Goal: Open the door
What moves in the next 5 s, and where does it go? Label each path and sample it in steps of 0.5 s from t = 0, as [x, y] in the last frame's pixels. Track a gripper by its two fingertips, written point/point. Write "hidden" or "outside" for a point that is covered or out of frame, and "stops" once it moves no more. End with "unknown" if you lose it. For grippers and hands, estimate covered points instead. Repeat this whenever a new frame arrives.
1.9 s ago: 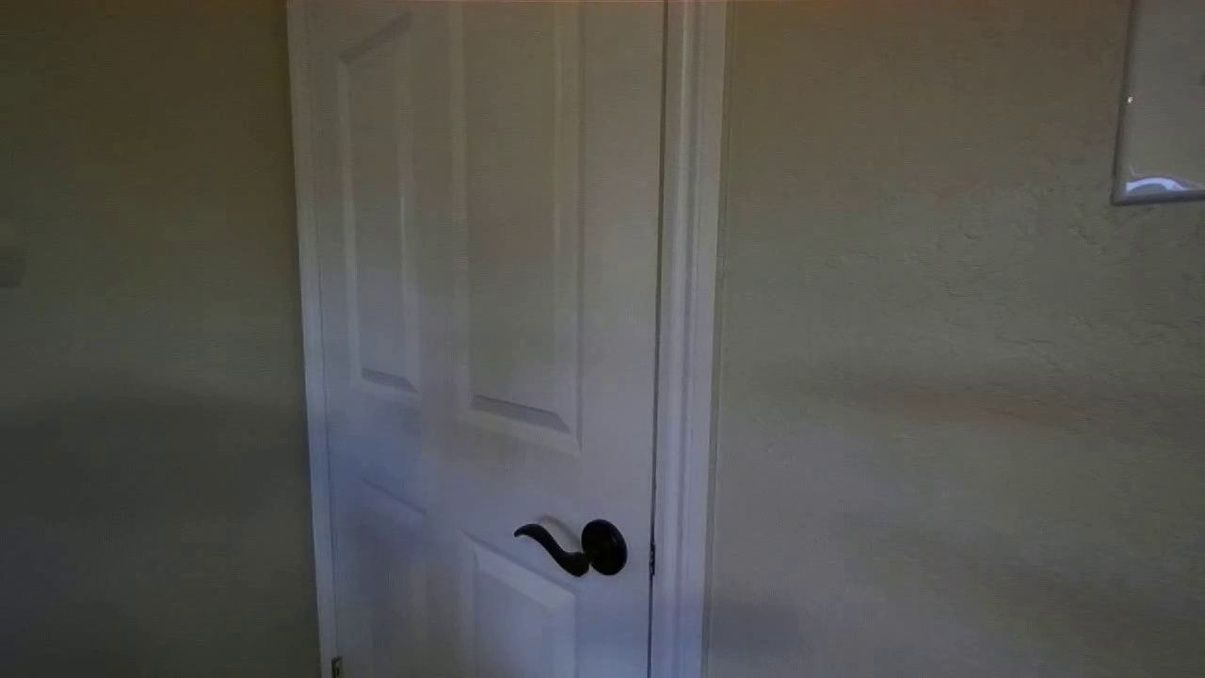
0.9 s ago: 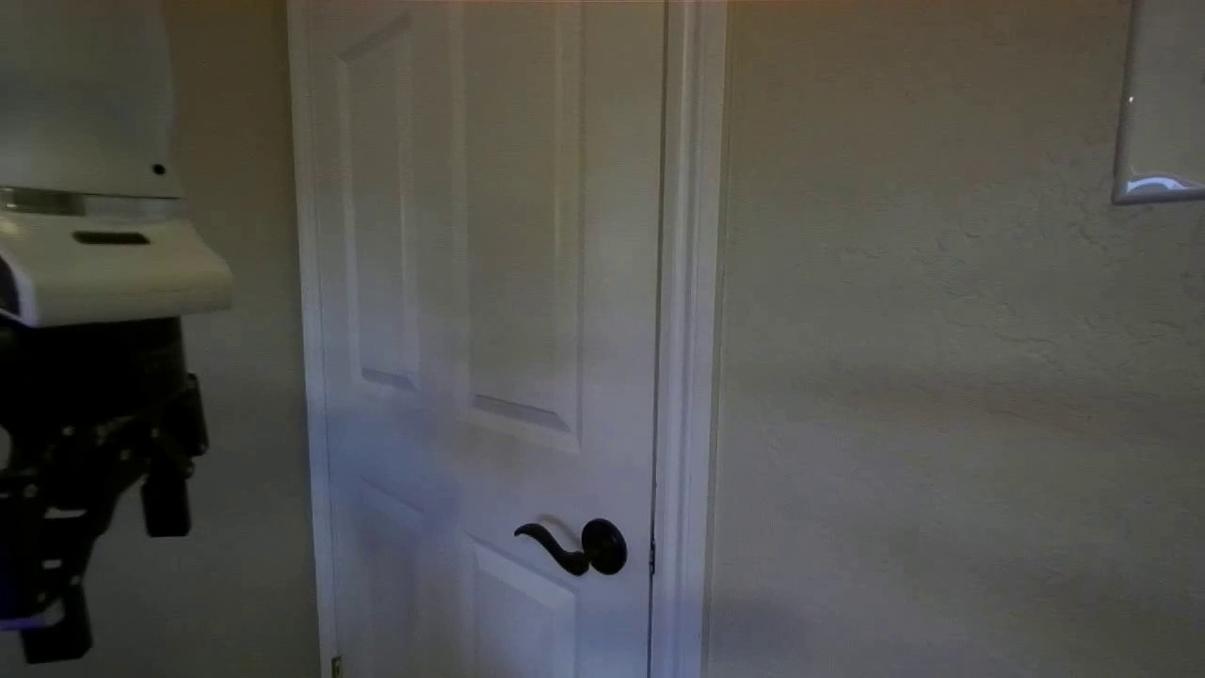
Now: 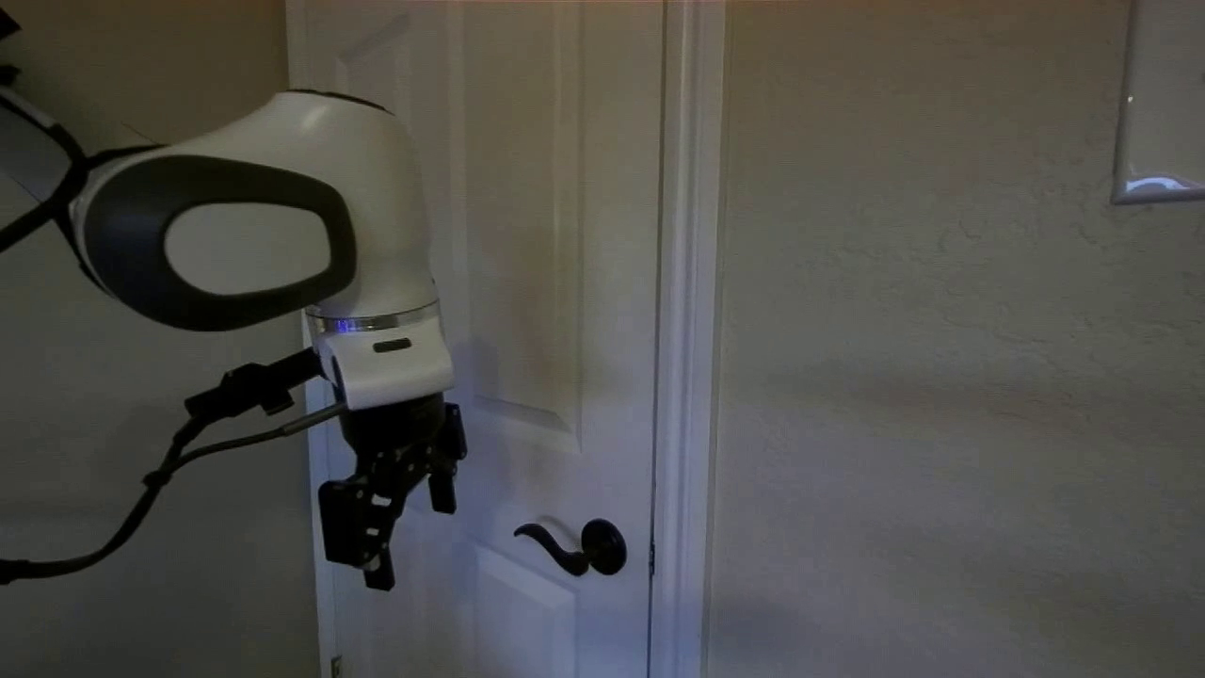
white panel door with black lever handle: [482, 339] [482, 339] [482, 339] [482, 339] [482, 339] [482, 339] [482, 339] [482, 339] [480, 339] [471, 340] [446, 342]
gripper: [388, 583]/[445, 514] [388, 584]/[444, 515] [430, 592]/[481, 527] [473, 591]/[518, 529] [509, 576]/[541, 527] [522, 567]/[548, 523] [537, 552]/[547, 535] [539, 570]/[546, 556] [548, 626]/[556, 611] [523, 616]/[526, 611] [447, 640]/[451, 633]

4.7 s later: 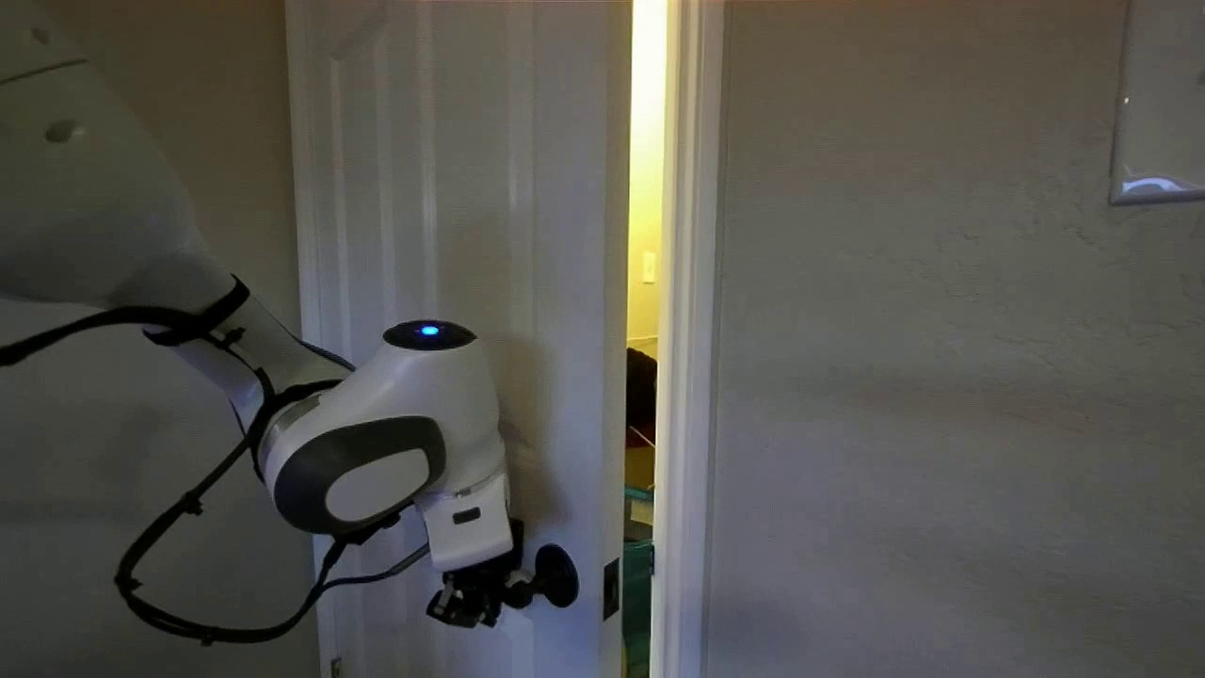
white panel door with black lever handle: [465, 341] [430, 342] [395, 343] [387, 343] [392, 343] [394, 343] [395, 343] [395, 343] [395, 343] [395, 343] [410, 343]
gripper: [491, 622]/[495, 616] [406, 657]/[411, 651] outside/[350, 668] [292, 591]/[323, 517] [256, 519]/[276, 452] [218, 588]/[284, 508] [104, 633]/[259, 542] outside/[347, 603] outside/[539, 640] [589, 635]/[627, 529] [589, 580]/[599, 485]

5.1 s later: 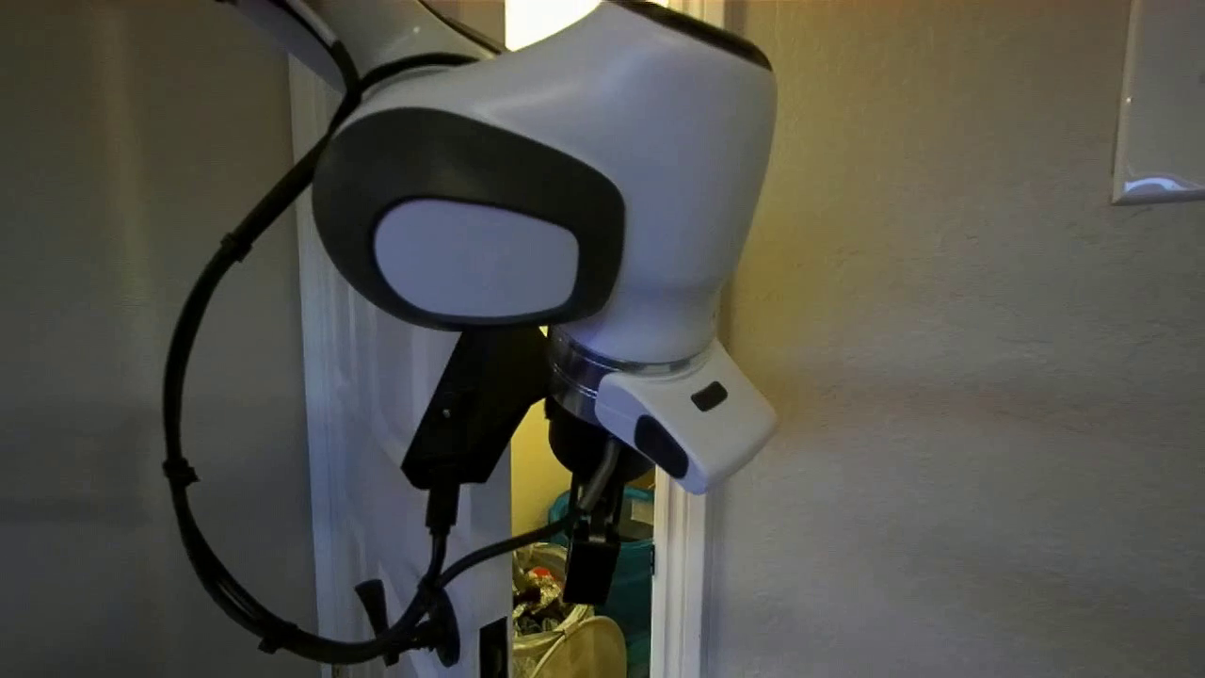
white panel door with black lever handle: [414, 343] [426, 343] [425, 343] [406, 343] [376, 343] [337, 344] [297, 345] [246, 346] [212, 347] stops
gripper: [583, 596]/[590, 497] [569, 595]/[566, 489] [555, 590]/[550, 483] [509, 619]/[508, 507] [444, 670]/[446, 547] outside/[395, 567] outside/[342, 605] outside/[399, 588] [433, 674]/[440, 572] outside/[438, 593] outside/[299, 671]

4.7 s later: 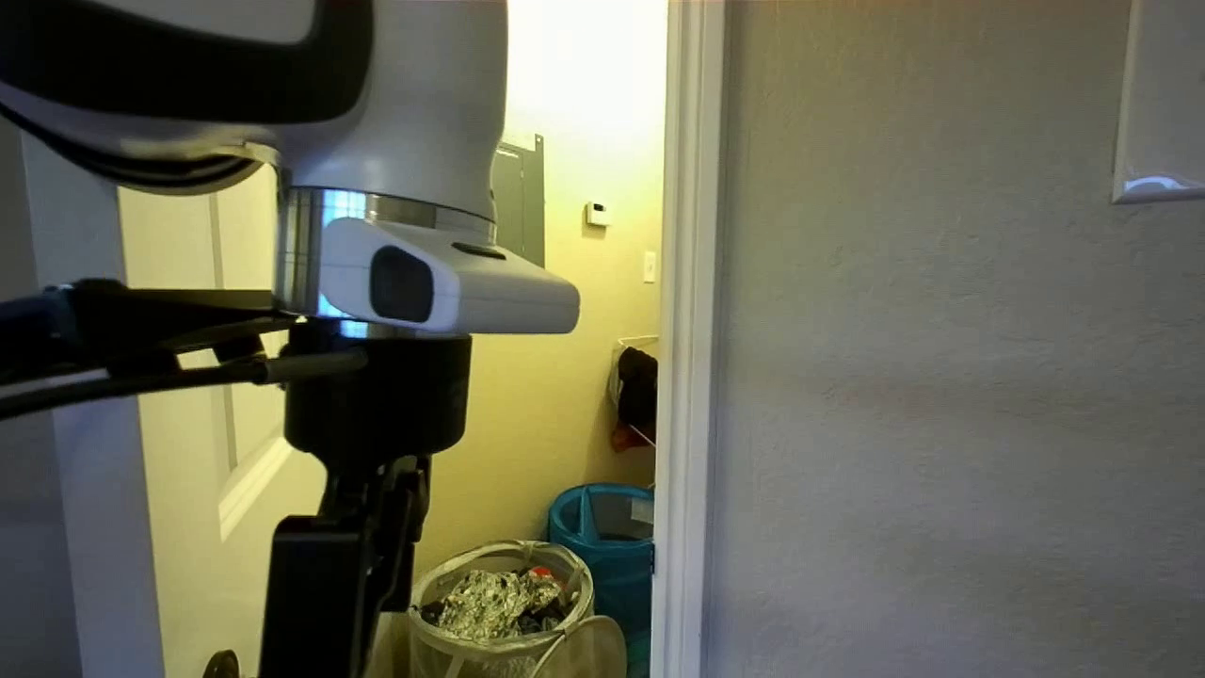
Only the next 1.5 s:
gripper: outside/[394, 615] outside outside outside

